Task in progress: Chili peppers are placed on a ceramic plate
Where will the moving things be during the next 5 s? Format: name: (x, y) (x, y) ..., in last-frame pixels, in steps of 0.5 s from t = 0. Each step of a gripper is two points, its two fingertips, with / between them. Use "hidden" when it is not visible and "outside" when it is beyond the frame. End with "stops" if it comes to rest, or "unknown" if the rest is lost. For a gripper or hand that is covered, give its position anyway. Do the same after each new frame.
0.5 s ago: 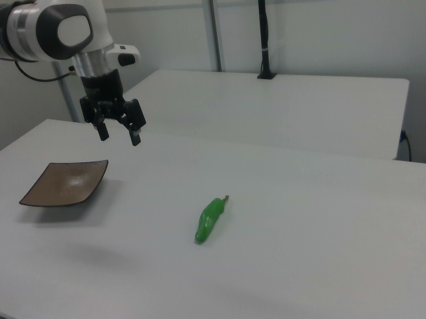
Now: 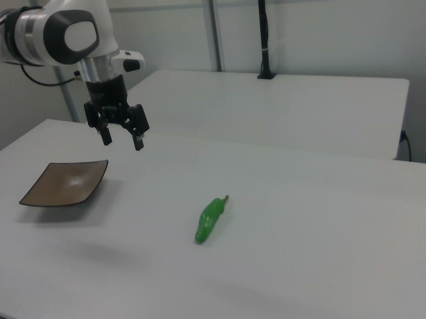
green chili pepper: (210, 219) (210, 219) (210, 219) (210, 219) (210, 219) (210, 219) (211, 219) (212, 219) (191, 200) (168, 181) (145, 161)
gripper: (140, 148)/(111, 144) (146, 154)/(116, 151) (167, 155)/(138, 152) (196, 173)/(168, 171) (214, 192)/(186, 189) (223, 212)/(196, 208) (226, 221)/(203, 217) (222, 222)/(211, 220) (217, 204)/(206, 202) (200, 178)/(189, 174) (157, 163)/(146, 159)

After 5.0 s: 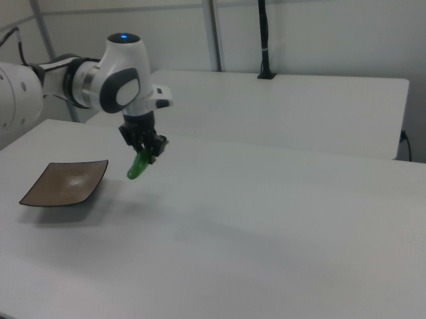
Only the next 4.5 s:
green chili pepper: (143, 159) (110, 155) (83, 155) (74, 165) (72, 172) (71, 178) (70, 183) stops
gripper: (153, 162)/(142, 158) (112, 156)/(102, 152) (93, 156)/(83, 152) (84, 166)/(74, 163) (91, 169)/(68, 163) (101, 167)/(78, 164) (144, 168)/(119, 166) (148, 146)/(122, 140) (146, 147)/(120, 140) (145, 149)/(118, 142)

